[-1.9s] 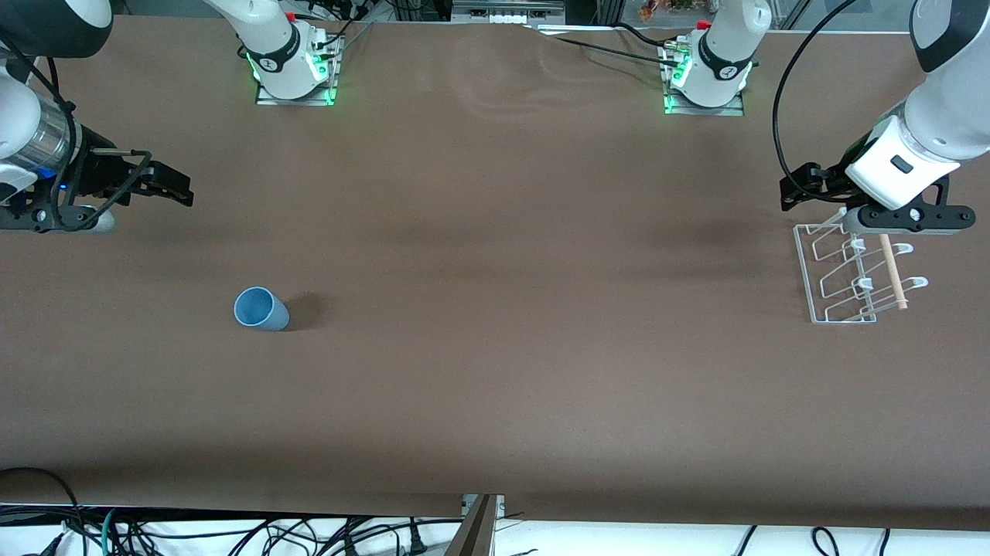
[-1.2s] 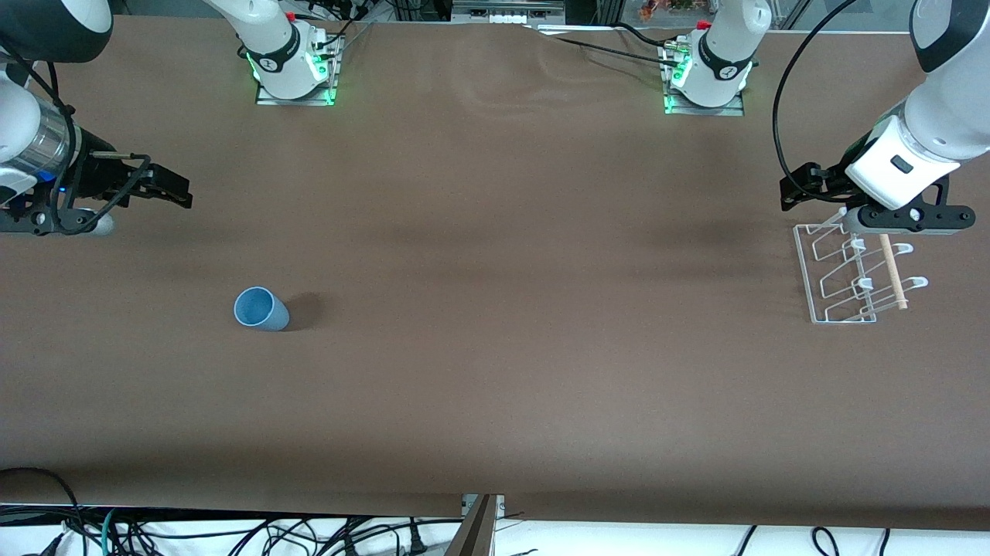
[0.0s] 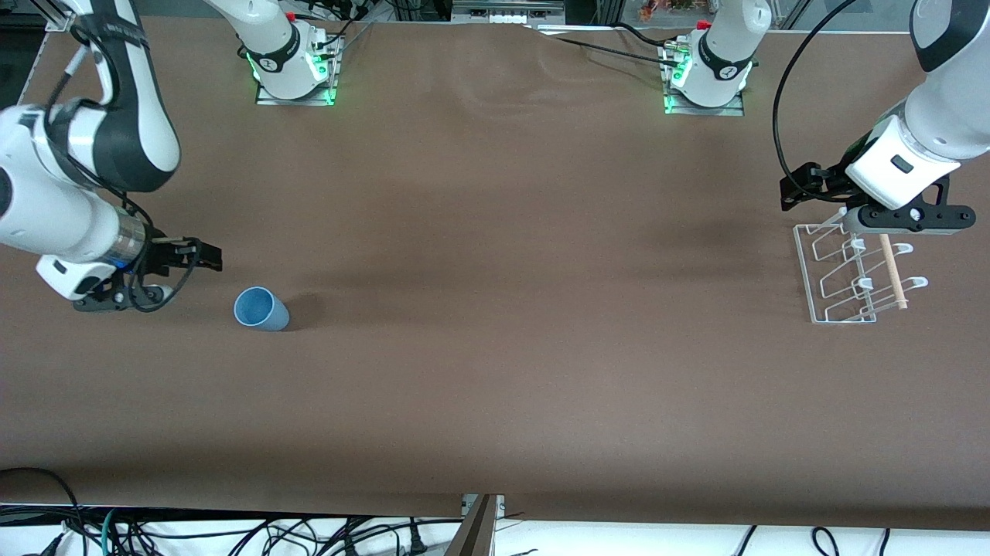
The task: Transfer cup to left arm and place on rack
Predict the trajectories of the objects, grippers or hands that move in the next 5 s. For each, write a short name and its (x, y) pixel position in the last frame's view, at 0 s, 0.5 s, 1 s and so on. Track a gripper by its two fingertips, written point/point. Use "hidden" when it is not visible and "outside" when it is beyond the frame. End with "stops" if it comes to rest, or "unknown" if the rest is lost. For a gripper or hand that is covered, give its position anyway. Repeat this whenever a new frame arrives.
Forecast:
blue plastic cup: (261, 309) (261, 309) (261, 309) (266, 306) (296, 299) (369, 288) (470, 262) (532, 231) (555, 219) stops
robot's left gripper: (784, 204)/(843, 206) (785, 204)/(844, 206) (785, 204)/(844, 206) (785, 204)/(844, 206) (785, 204)/(844, 206) (768, 200)/(827, 203) (740, 203)/(796, 209) (701, 212)/(748, 237) (656, 208)/(681, 258) (607, 193)/(618, 251) (567, 195)/(571, 252)
robot's right gripper: (169, 271)/(218, 267) (200, 303)/(245, 296) (210, 307)/(251, 300) (243, 304)/(259, 303) (269, 298)/(271, 298) (351, 289)/(353, 290) (463, 250)/(465, 252) (528, 216)/(529, 218) (548, 203)/(549, 204) (551, 206)/(553, 207) (554, 208)/(555, 210)

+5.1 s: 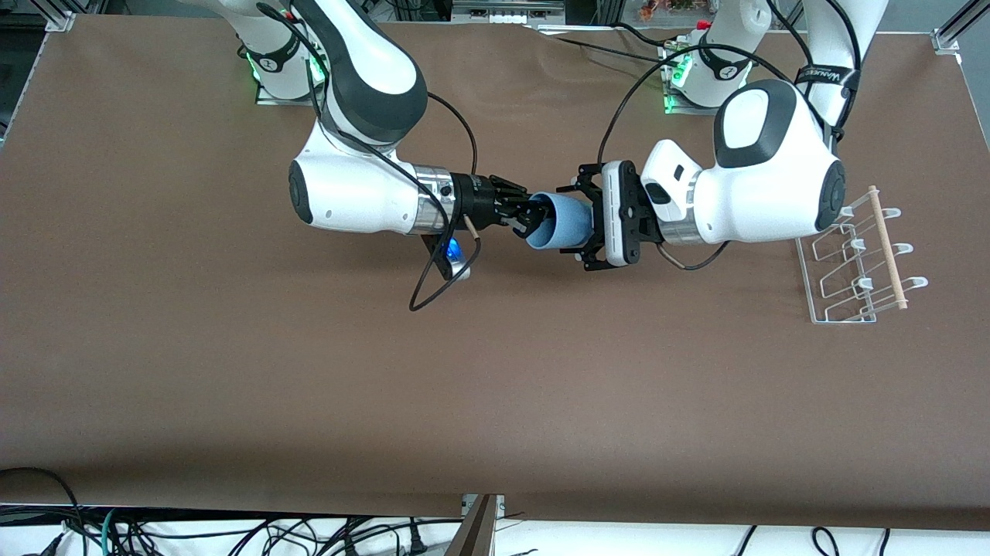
blue plastic cup: (563, 221) (565, 221) (602, 226) (682, 231) (766, 235) (803, 222) (839, 210) (871, 199) (876, 199) (871, 199) hidden
robot's left gripper: (561, 192)/(565, 248) (559, 199)/(560, 244) (588, 202)/(589, 246) (677, 216)/(679, 258) (776, 214)/(780, 254) (857, 207)/(869, 246) (866, 192)/(884, 228) (867, 178)/(888, 208) (877, 183)/(898, 212) (870, 182)/(890, 211) (863, 181)/(887, 218)
robot's right gripper: (555, 208)/(557, 209) (557, 207)/(559, 209) (534, 212)/(551, 234) (394, 253)/(412, 291) (256, 278)/(282, 311) (183, 261)/(220, 288) (131, 228)/(180, 246) (123, 206)/(181, 212) (112, 196)/(171, 202) (117, 198)/(174, 204) (123, 200)/(180, 205)

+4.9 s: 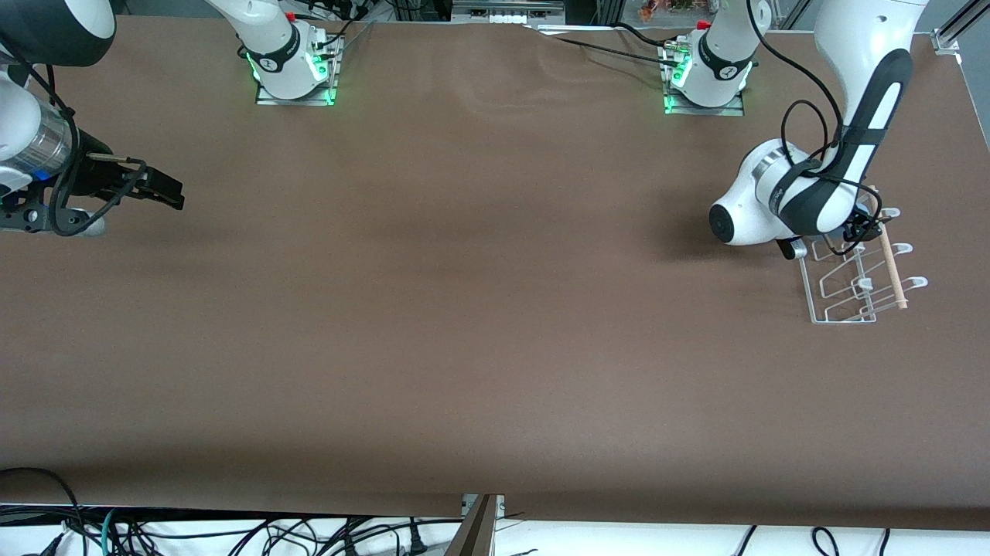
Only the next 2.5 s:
robot's left gripper: (864, 181)/(887, 218) (862, 188)/(889, 225) (802, 198)/(844, 229) (747, 214)/(799, 234) (741, 235)/(799, 250) (765, 239)/(823, 242)

